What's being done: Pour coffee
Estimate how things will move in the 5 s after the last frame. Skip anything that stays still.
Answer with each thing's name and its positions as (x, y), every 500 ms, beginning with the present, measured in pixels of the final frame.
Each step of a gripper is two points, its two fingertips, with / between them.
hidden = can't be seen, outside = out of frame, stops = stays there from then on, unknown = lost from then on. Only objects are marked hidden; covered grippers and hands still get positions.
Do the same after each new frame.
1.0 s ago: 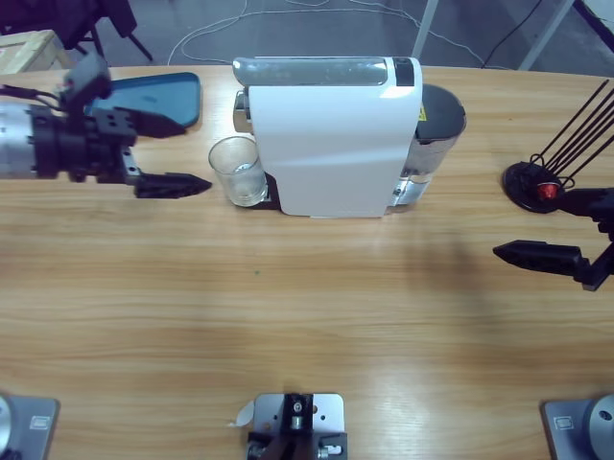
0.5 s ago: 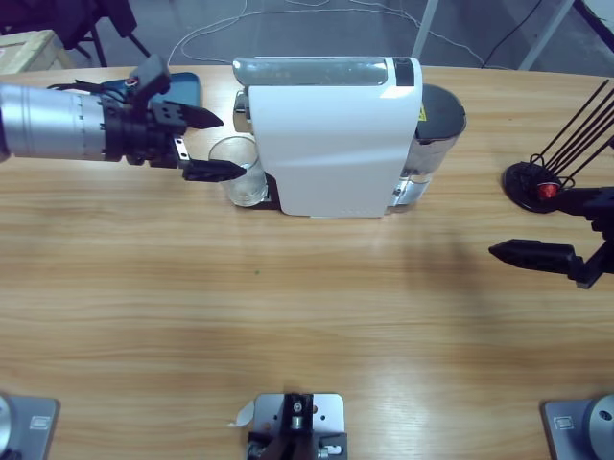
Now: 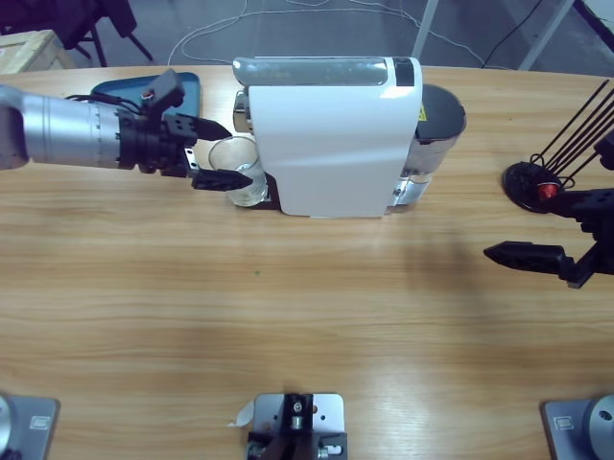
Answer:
clear glass cup: (239, 172) (226, 158) (214, 145) (201, 132) (135, 77) (115, 56) (122, 64) (127, 83) (127, 83) (125, 93) (125, 93)
left gripper: (253, 181)/(232, 135) (247, 163)/(224, 122) (240, 144)/(216, 109) (233, 126)/(207, 96) (159, 65)/(138, 46) (134, 38)/(123, 27) (142, 46)/(131, 36) (148, 67)/(134, 57) (148, 68)/(132, 57) (146, 75)/(116, 59) (86, 80)/(37, 68)
right gripper: (483, 251)/(537, 204) (481, 252)/(535, 205) (480, 252)/(533, 206) (479, 253)/(531, 207) (478, 252)/(531, 206) (474, 254)/(525, 208) (472, 256)/(522, 210) (472, 256)/(522, 210) (472, 256)/(522, 210) (472, 255)/(522, 209) (486, 260)/(536, 211)

